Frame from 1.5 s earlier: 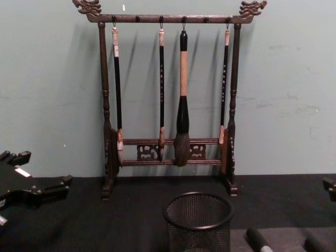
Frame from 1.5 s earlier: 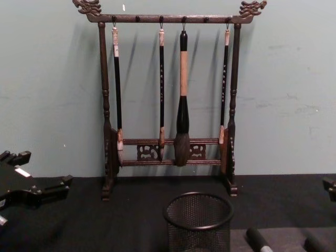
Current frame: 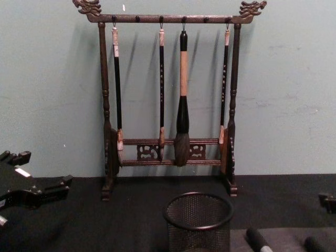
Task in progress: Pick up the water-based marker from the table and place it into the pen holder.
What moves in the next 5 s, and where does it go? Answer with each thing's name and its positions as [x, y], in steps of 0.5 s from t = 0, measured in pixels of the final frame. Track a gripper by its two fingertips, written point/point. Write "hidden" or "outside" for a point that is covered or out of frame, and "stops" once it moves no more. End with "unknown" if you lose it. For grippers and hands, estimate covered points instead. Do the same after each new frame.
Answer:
black and silver marker: [319, 248] [319, 248] [319, 248] [319, 248] [319, 248] [321, 247] [323, 244] [318, 220] [299, 179] [259, 154] [216, 151]
robot's right gripper: [325, 200]/outside [314, 238]/outside outside outside outside outside outside [317, 215]/[327, 212] [291, 157]/[301, 155] [233, 133]/[242, 131] [193, 130]/[202, 128]

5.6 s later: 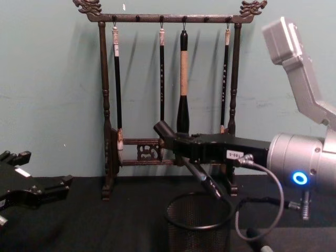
black and silver marker: [189, 161] [183, 168] [183, 168] [187, 212] [186, 216] stops
robot's right gripper: [169, 142]/[177, 139] [162, 150]/[170, 147] [163, 149]/[171, 146] [157, 150]/[175, 144] [150, 152]/[182, 143] [152, 151]/[185, 141] [202, 152]/[238, 143] [232, 175]/[269, 165] [243, 209]/[281, 197] [247, 230]/[285, 218] [247, 241]/[285, 227]

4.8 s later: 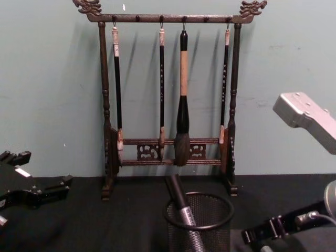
black and silver marker: [261, 245] [261, 245] [261, 245] [261, 245] [261, 245] [261, 246] [272, 220] [267, 176] [217, 146] [179, 157] [181, 161]
robot's right gripper: [248, 237]/[286, 224] [247, 248]/[285, 234] outside/[285, 238] outside/[284, 239] [256, 250]/[276, 242] [262, 248]/[271, 244] [260, 223]/[269, 220] [247, 159]/[256, 158] [196, 129]/[205, 127] [160, 140]/[169, 138] [162, 144]/[171, 142]

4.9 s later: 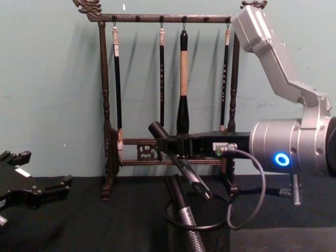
black and silver marker: [181, 161] [181, 161] [186, 194] [188, 207] stops
robot's right gripper: [162, 144]/[171, 142] [162, 144]/[171, 142] [152, 146]/[178, 140] [147, 147]/[183, 139] [147, 147]/[183, 139] [171, 134]/[209, 125] [214, 135]/[253, 124] [245, 166]/[283, 154] [247, 175]/[285, 163] stops

